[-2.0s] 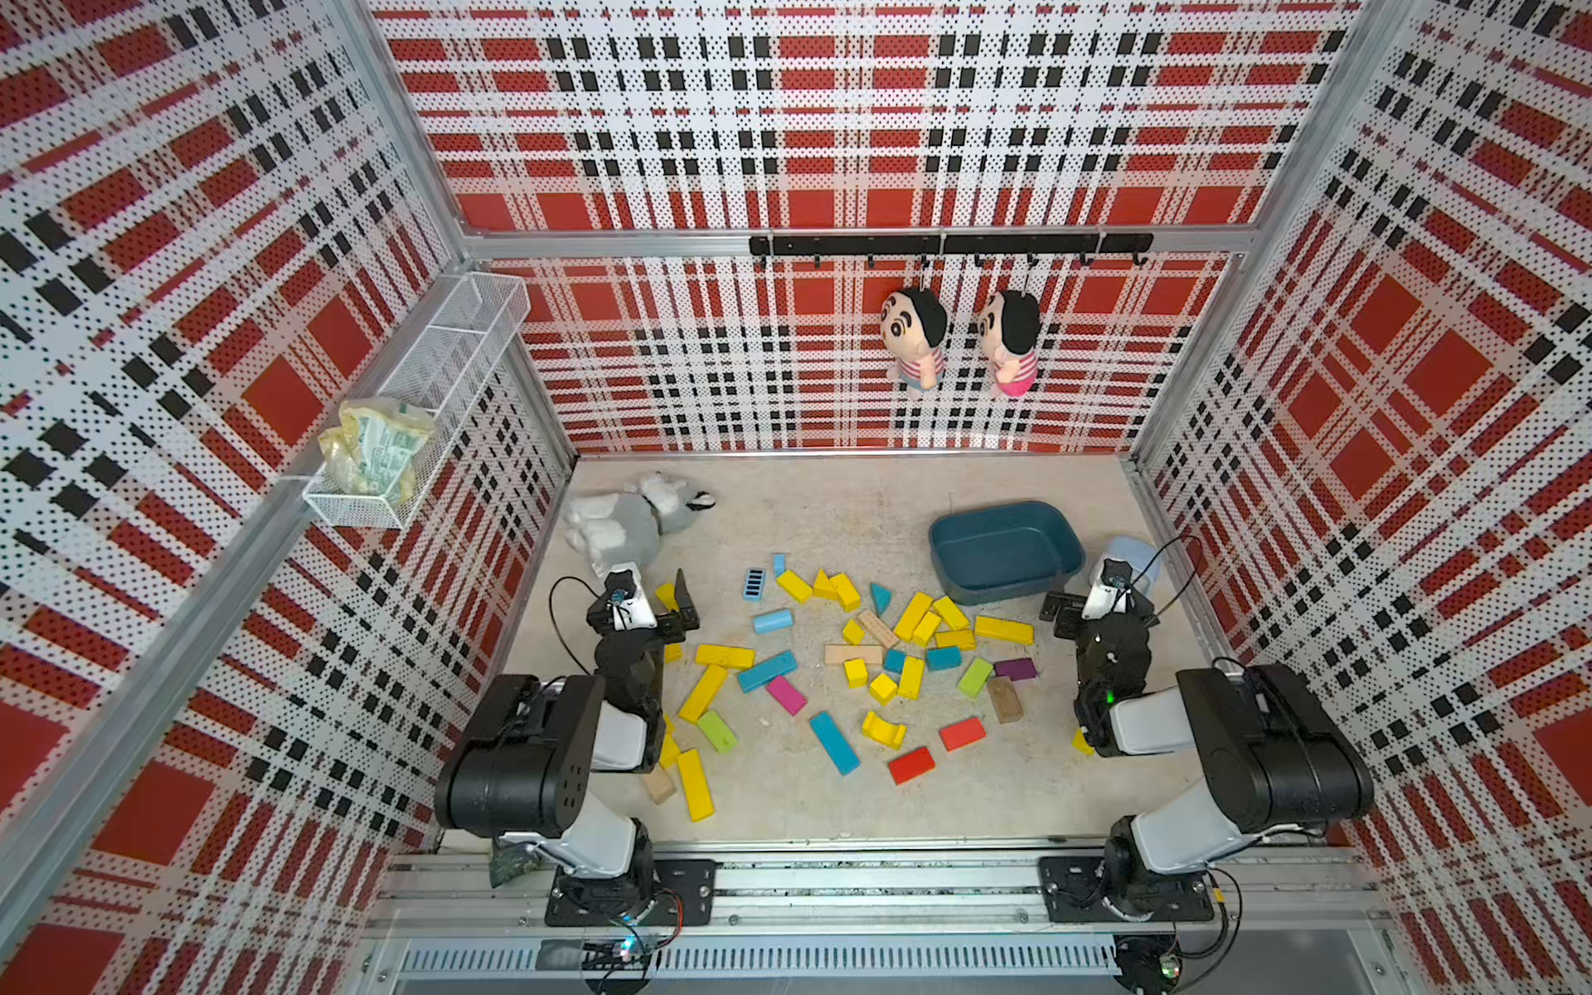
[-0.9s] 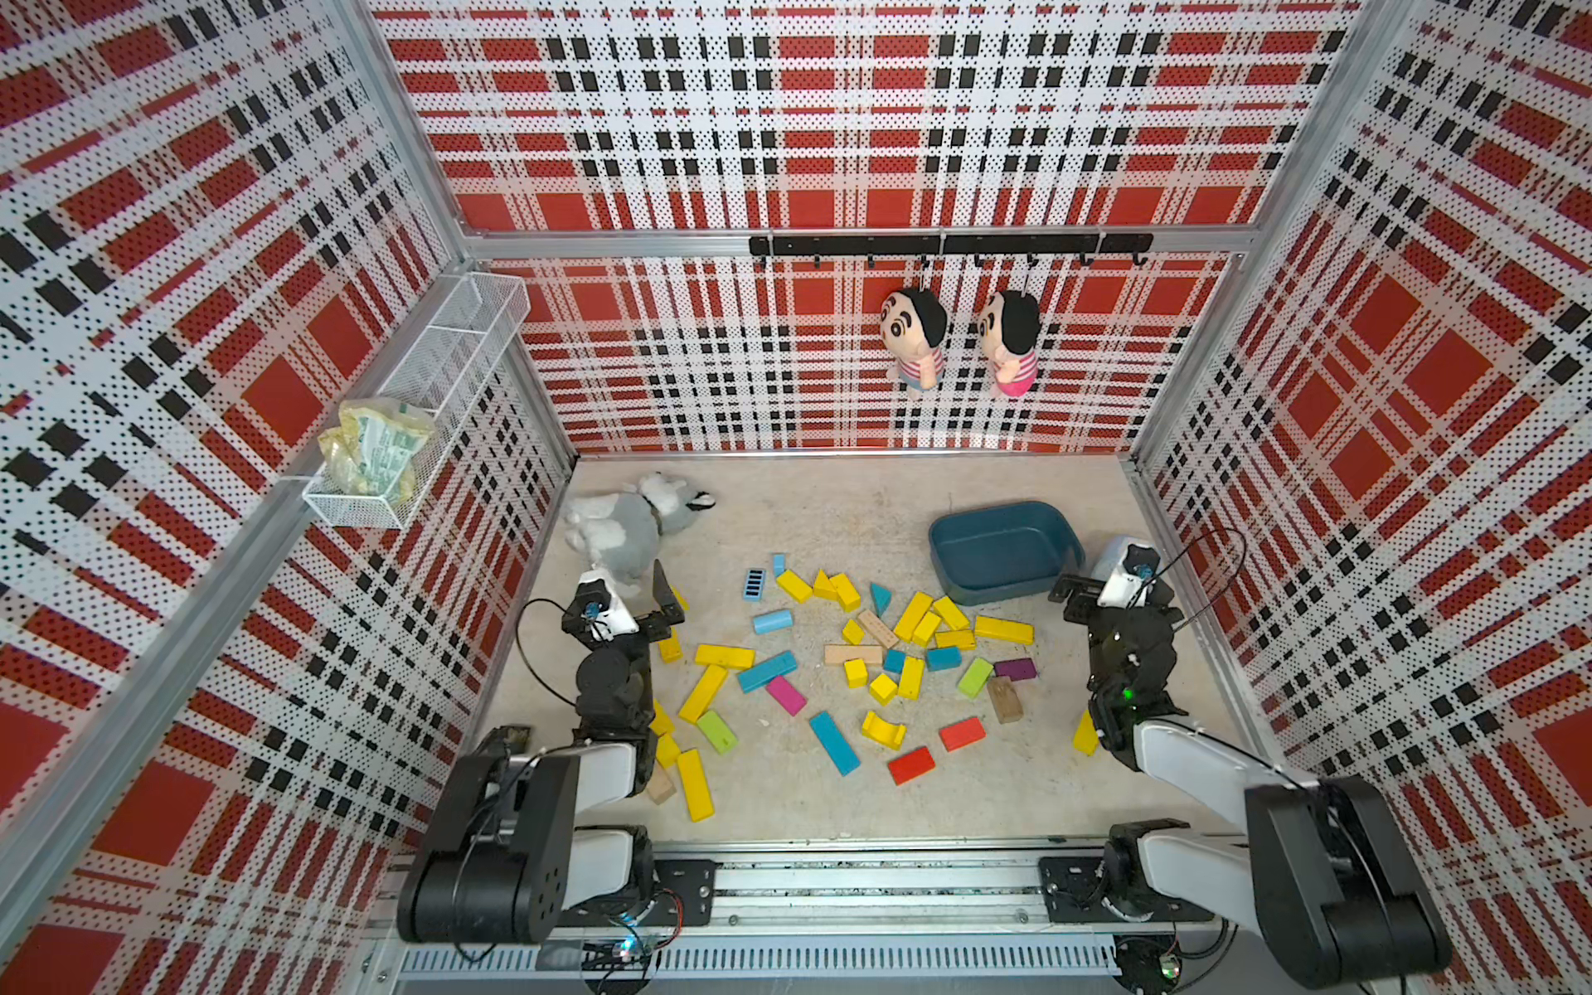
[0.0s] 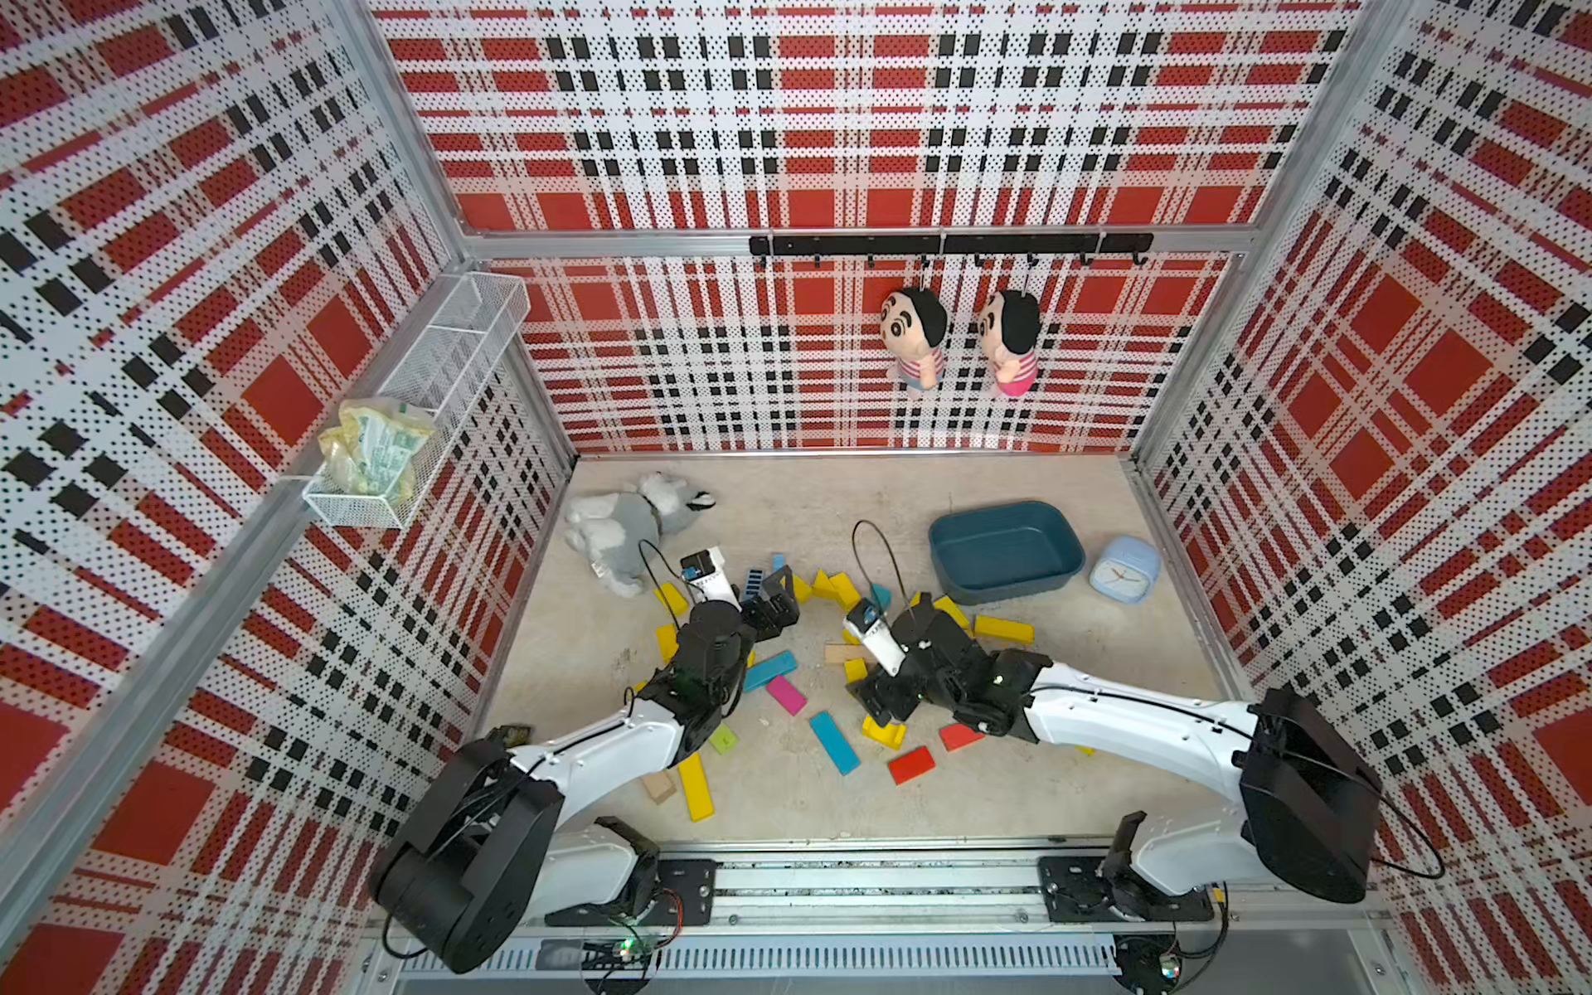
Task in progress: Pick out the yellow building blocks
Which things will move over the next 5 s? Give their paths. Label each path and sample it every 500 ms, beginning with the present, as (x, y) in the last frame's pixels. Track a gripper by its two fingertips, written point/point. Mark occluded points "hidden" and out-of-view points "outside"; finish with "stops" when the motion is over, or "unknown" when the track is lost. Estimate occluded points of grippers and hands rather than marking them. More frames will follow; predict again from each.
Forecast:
yellow arch block: (883, 729) hidden hidden hidden hidden hidden hidden hidden hidden (955, 575) (937, 568)
robot's left gripper: (736, 587)/(788, 570) (716, 603)/(763, 579) (702, 604)/(749, 579) (703, 609)/(750, 583) (703, 609)/(749, 583) (698, 610)/(742, 582) (702, 617)/(745, 588) (708, 613)/(749, 583) (735, 603)/(778, 576) (787, 590)/(832, 566) (795, 588)/(841, 563)
robot's right gripper: (851, 681)/(890, 638) (859, 737)/(878, 689) (851, 726)/(867, 685) (861, 733)/(879, 690) (871, 751)/(887, 711) (869, 731)/(876, 714) (930, 588)/(948, 582) (962, 527)/(979, 526) (944, 556)/(962, 554) (932, 537)/(967, 534) (890, 560)/(918, 559)

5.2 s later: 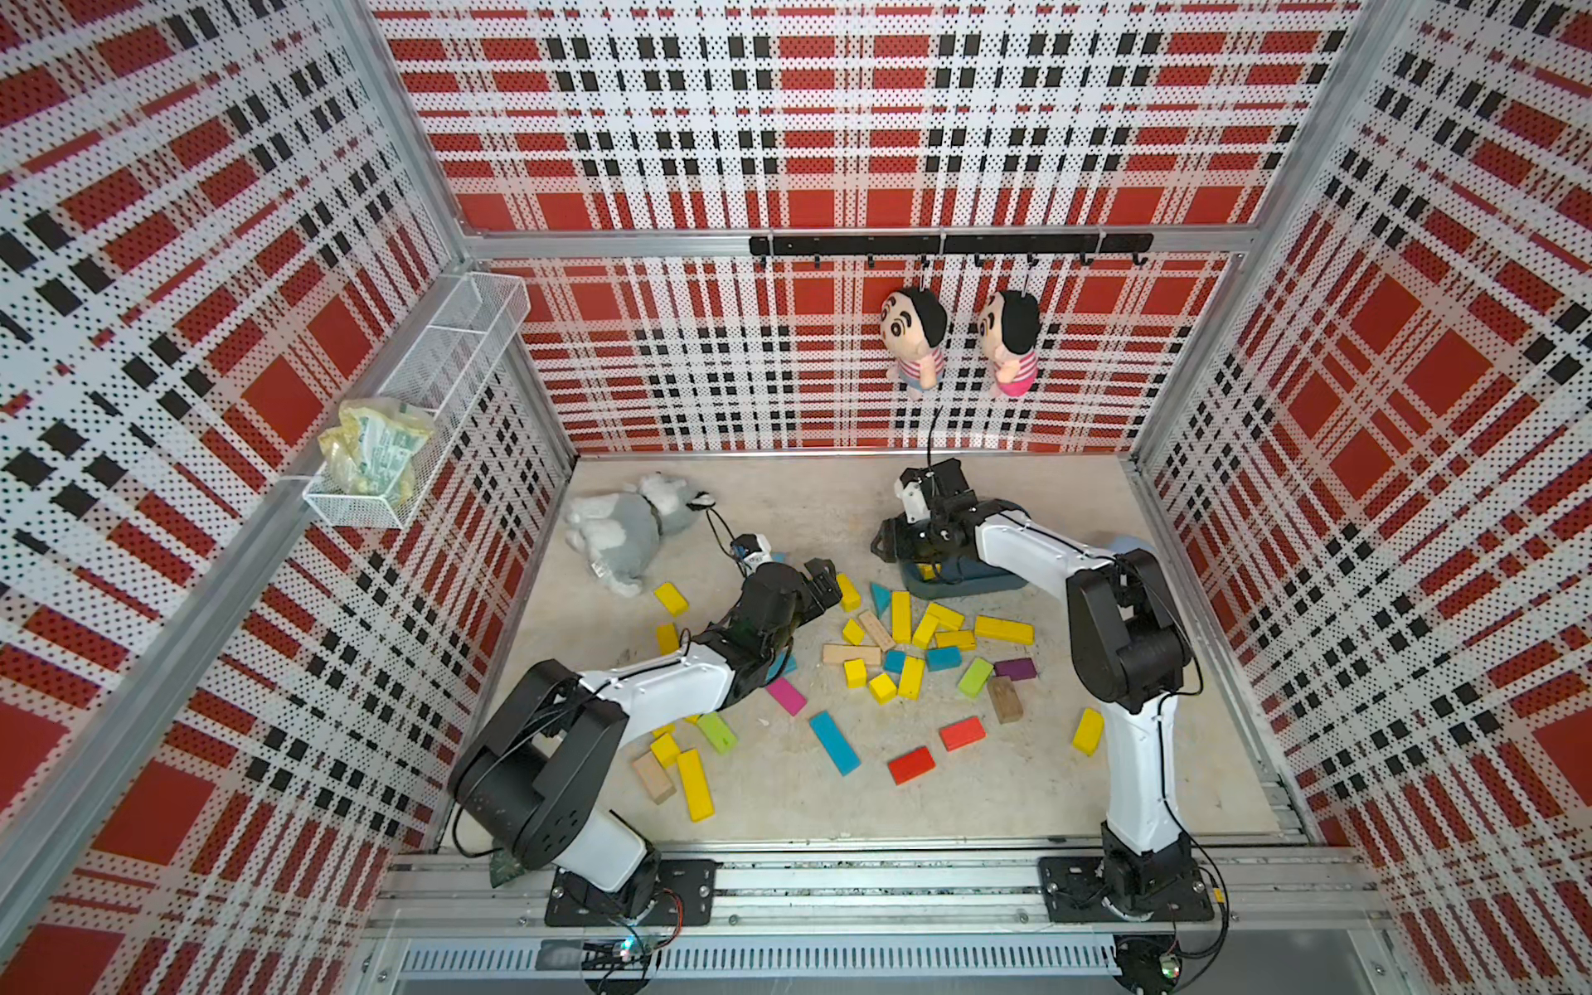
yellow rectangular block: (843, 590) hidden hidden hidden hidden hidden (913, 585) (922, 583) (934, 572) (941, 563) (946, 561)
robot's left gripper: (786, 591)/(833, 566) (824, 595)/(877, 577) (839, 594)/(880, 575) (832, 598)/(860, 583) (827, 600)/(847, 590) (822, 604)/(839, 598) (860, 585)/(878, 584) (929, 588)/(947, 597) (936, 579)/(954, 589) (914, 560)/(962, 586) (791, 565)/(844, 563)
robot's right gripper: (872, 549)/(898, 550) (914, 547)/(946, 547) (965, 580)/(1000, 582) (976, 580)/(1012, 583) (980, 581)/(1016, 584) (981, 581)/(1017, 585) (952, 572)/(985, 576) (911, 558)/(944, 567) (919, 567)/(943, 575) (927, 557)/(938, 561) (941, 517)/(957, 519)

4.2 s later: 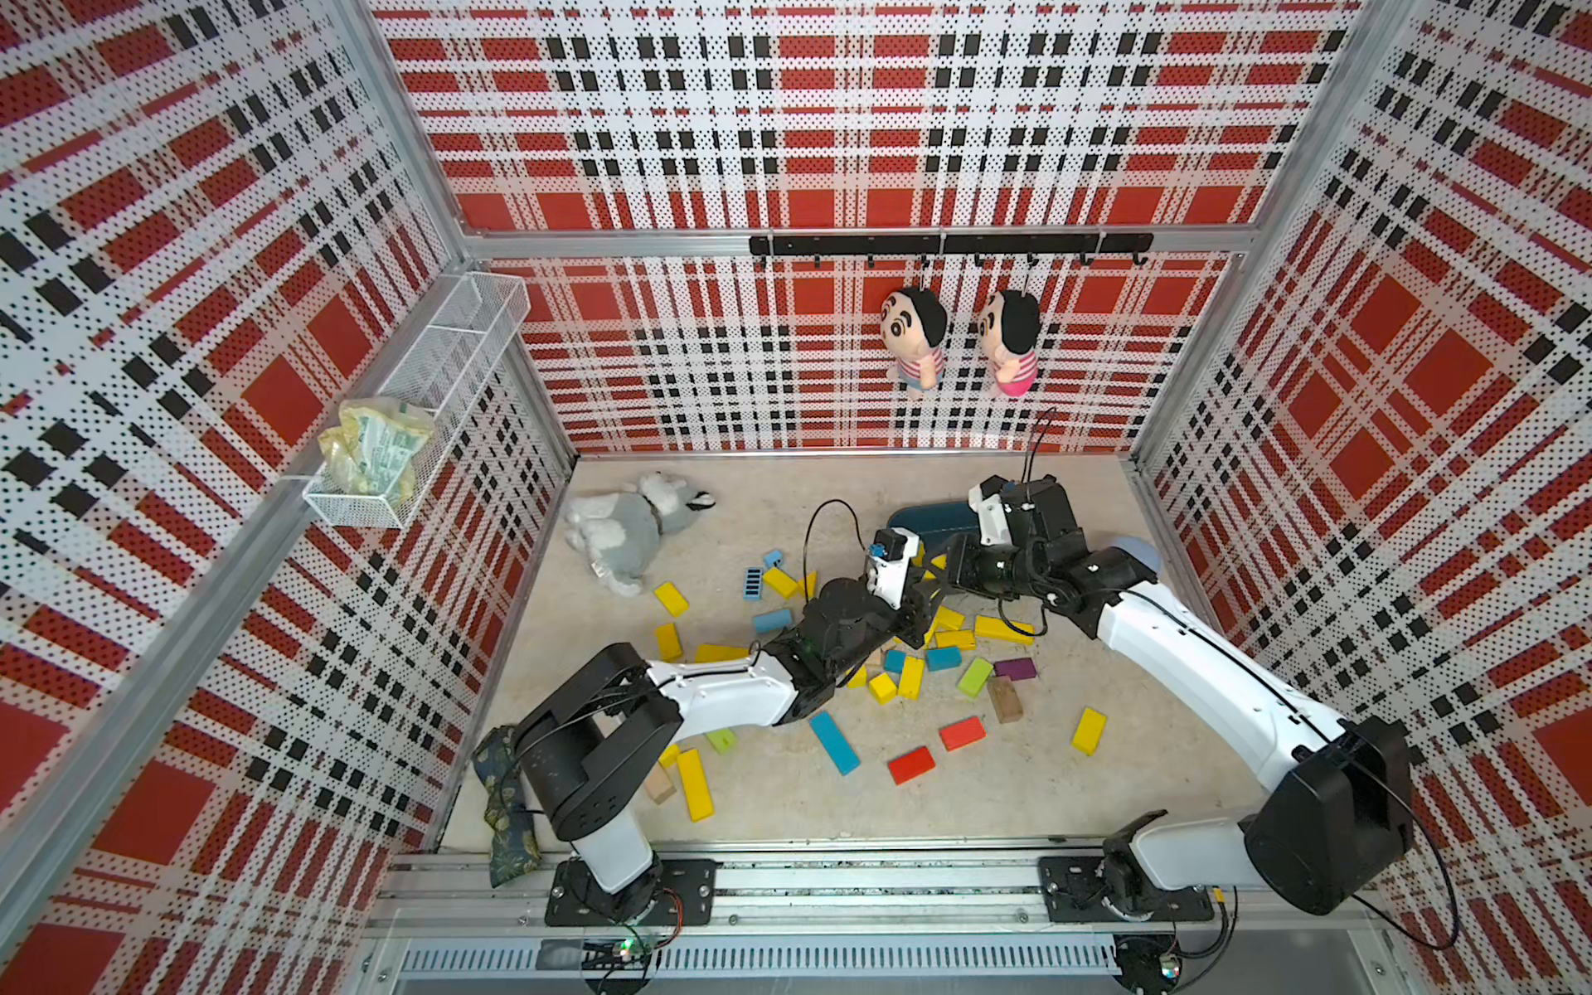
robot's left gripper: (935, 572)/(952, 582) (878, 564)/(931, 587) (766, 577)/(815, 564) (736, 590)/(782, 564) (775, 570)/(819, 554) (802, 549)/(843, 555) (800, 571)/(831, 585) (798, 581)/(825, 594) (798, 587)/(819, 597) (810, 592)/(826, 599) (922, 539)/(941, 547)
robot's right gripper: (923, 563)/(940, 568) (948, 531)/(963, 536) (944, 536)/(961, 536) (934, 552)/(958, 551) (948, 536)/(986, 537) (967, 555)/(1006, 559) (970, 552)/(1010, 556) (970, 556)/(1010, 560) (969, 559)/(1007, 563) (974, 566)/(1013, 570) (989, 567)/(1030, 572)

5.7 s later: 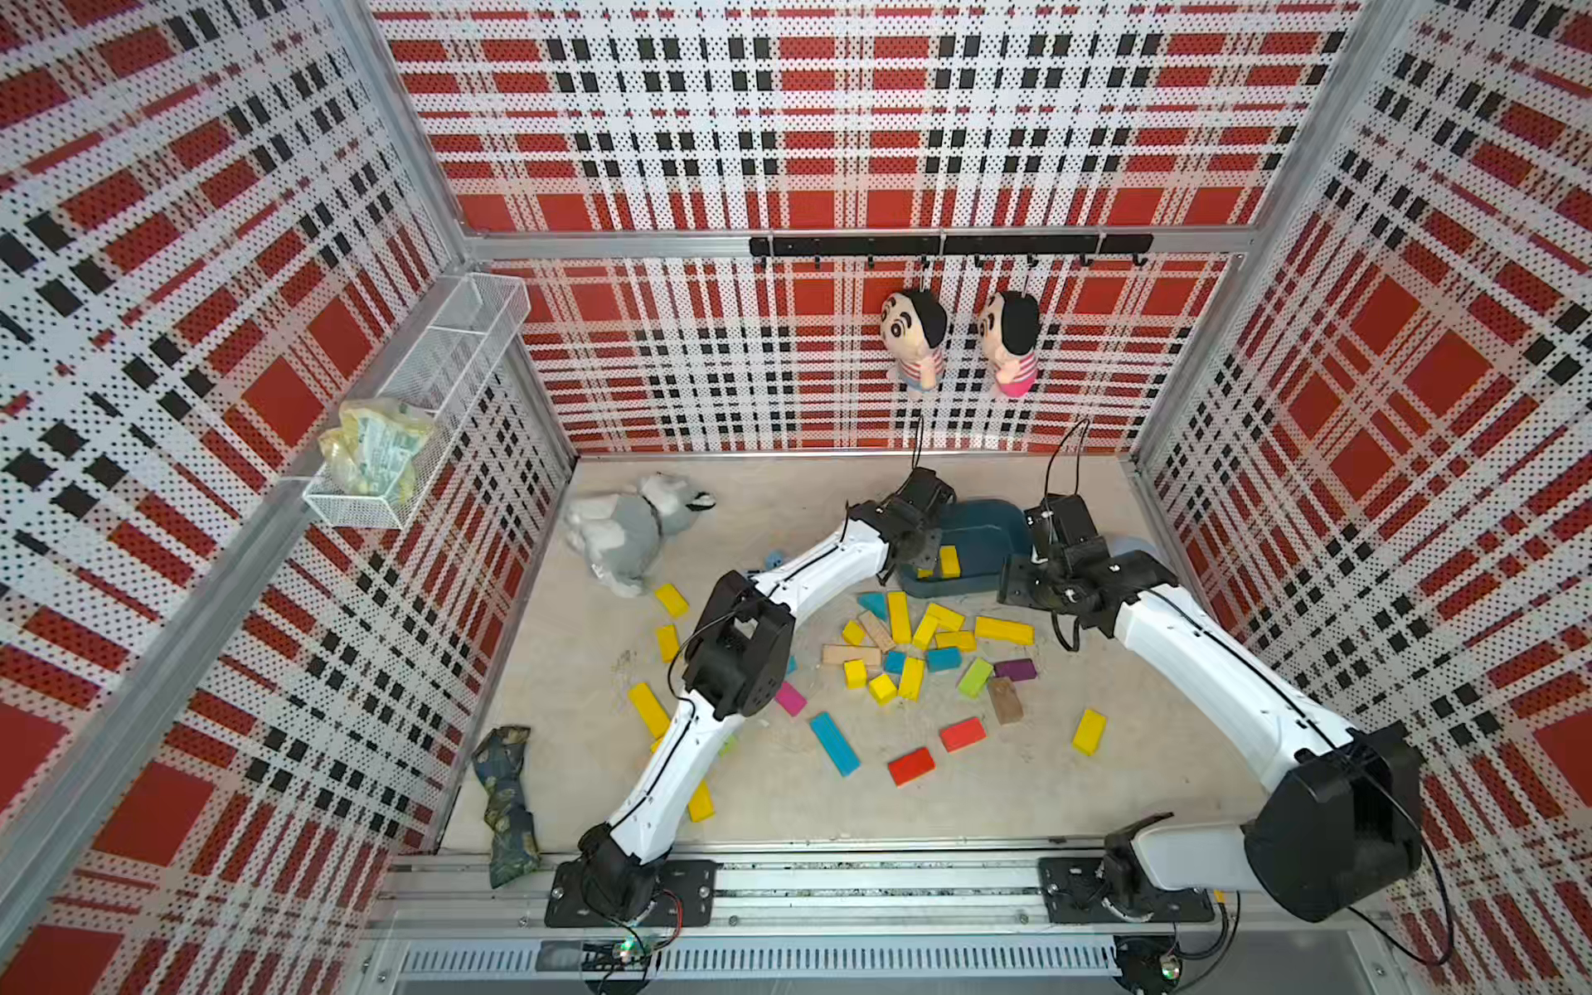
robot's left gripper: (909, 541)/(927, 546) (903, 550)/(928, 557) (894, 545)/(925, 554) (795, 569)/(824, 558) (763, 574)/(789, 556) (755, 573)/(781, 555) (752, 573)/(778, 554) (740, 582)/(766, 563) (730, 585)/(756, 566) (713, 593)/(738, 573) (699, 593)/(725, 572)
robot's right gripper: (1005, 578)/(1046, 584) (999, 580)/(1041, 586) (950, 600)/(991, 598) (861, 684)/(895, 661) (860, 686)/(888, 668) (866, 694)/(889, 680) (876, 671)/(893, 662) (915, 537)/(934, 536) (948, 527)/(966, 527) (961, 564)/(979, 564) (954, 570)/(987, 570)

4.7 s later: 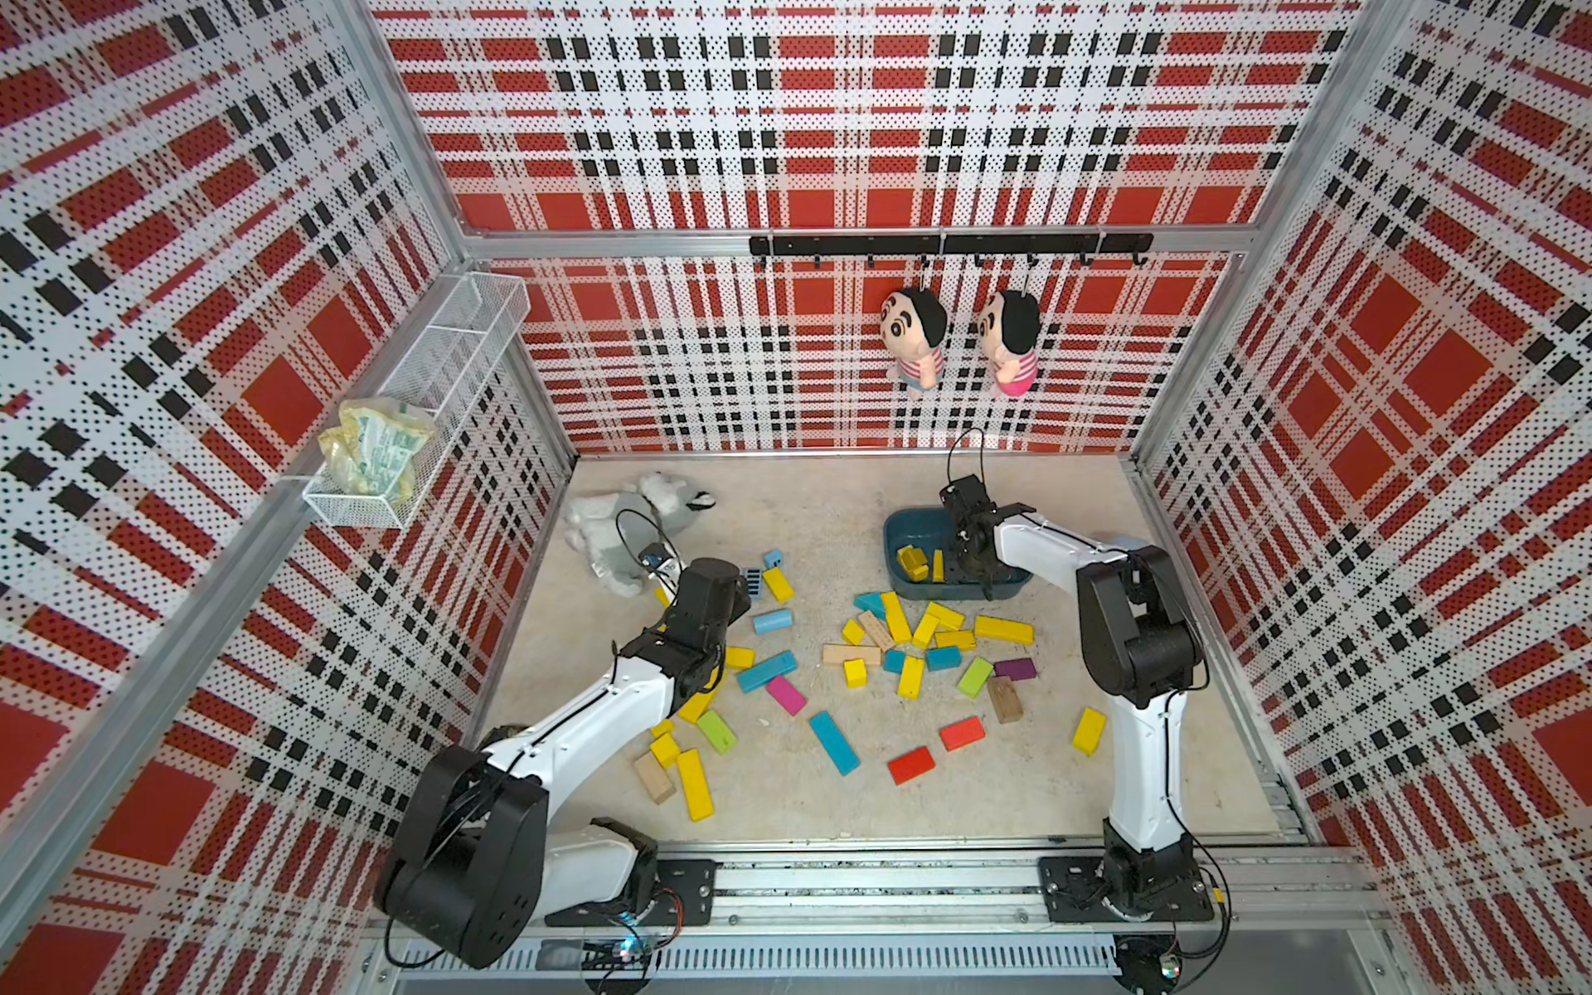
short yellow block: hidden hidden (669, 642) hidden hidden hidden hidden hidden hidden (867, 573) (871, 577)
robot's left gripper: (701, 595)/(727, 574) (704, 603)/(730, 582) (723, 652)/(754, 633) (658, 656)/(688, 635) (642, 638)/(672, 624) (653, 639)/(673, 631) (697, 616)/(716, 608) (842, 577)/(857, 567) (856, 572)/(870, 561) stops
robot's right gripper: (956, 572)/(984, 571) (953, 552)/(988, 553) (893, 617)/(926, 611) (894, 609)/(928, 603) (895, 608)/(929, 602) (896, 606)/(930, 600) (892, 606)/(925, 600) (838, 612)/(864, 602) (851, 604)/(878, 598) (864, 586)/(885, 584) (865, 583)/(873, 581)

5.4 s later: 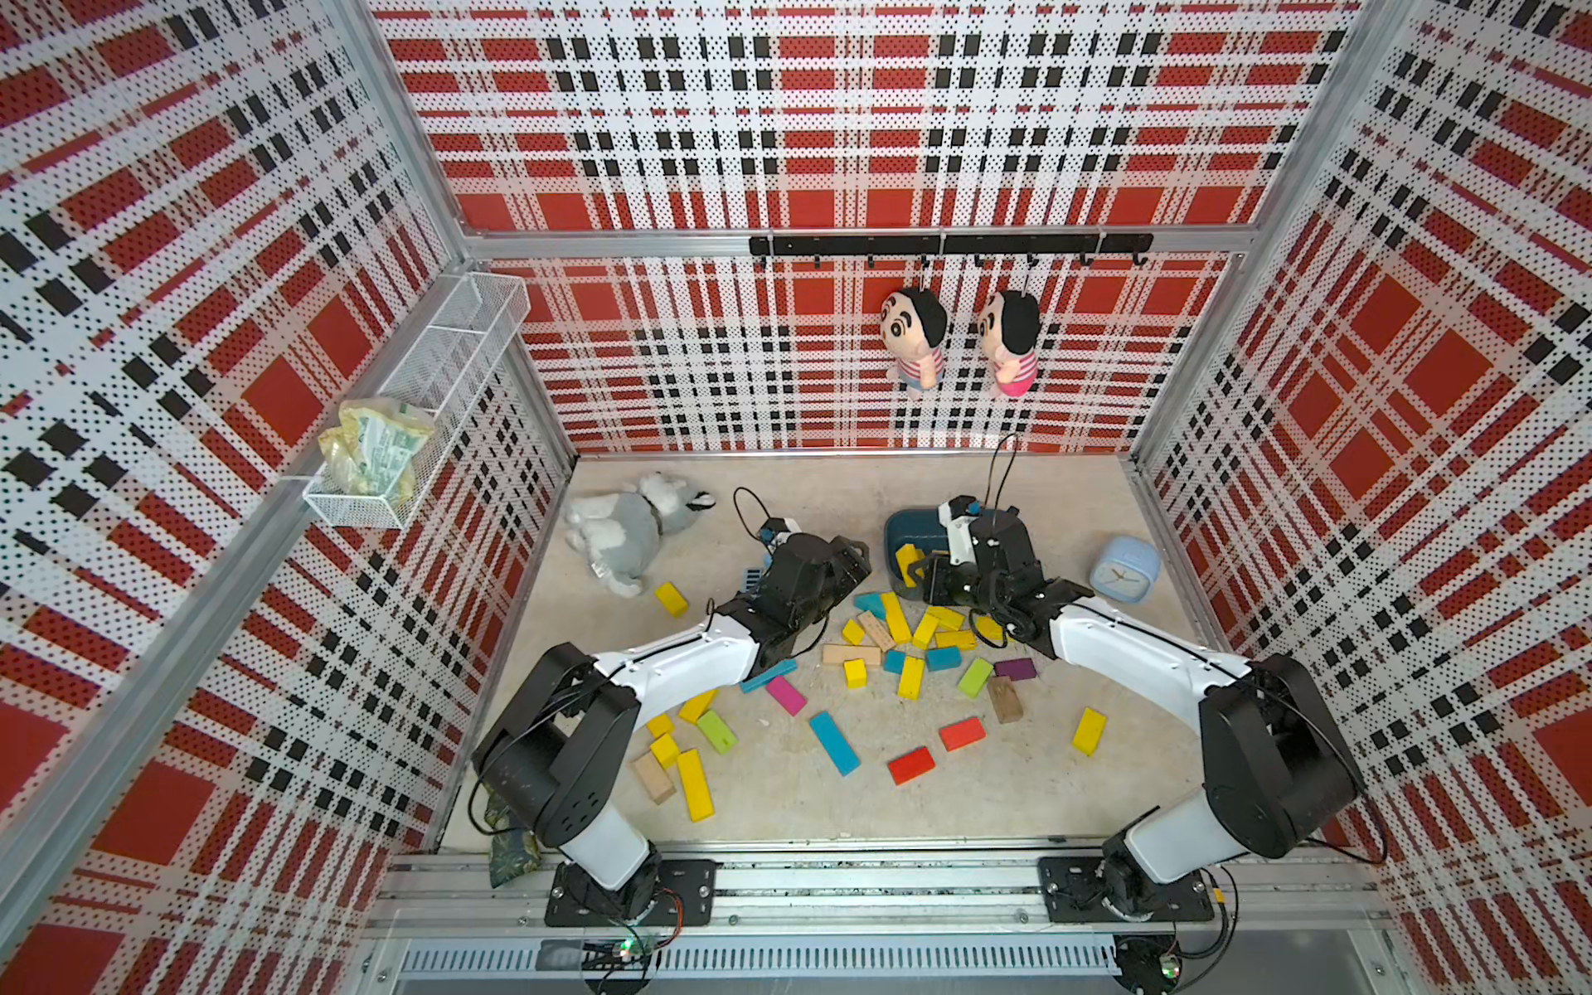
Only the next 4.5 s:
short yellow block: (669, 597) (669, 597) (669, 597) (669, 597) hidden hidden hidden hidden hidden (955, 622)
robot's left gripper: (835, 577)/(865, 547) (773, 595)/(803, 563) (737, 598)/(767, 566) (717, 604)/(747, 572) (670, 609)/(701, 578) (648, 603)/(681, 579) (656, 607)/(681, 591) (664, 600)/(680, 591) (796, 537)/(815, 532) (934, 579)/(953, 595)
robot's right gripper: (911, 569)/(918, 569) (954, 531)/(962, 532) (959, 562)/(968, 563) (953, 560)/(979, 564) (966, 553)/(995, 557) (968, 553)/(997, 556) (971, 552)/(1000, 555) (968, 548)/(996, 551) (939, 543)/(964, 546) (928, 522)/(952, 518)

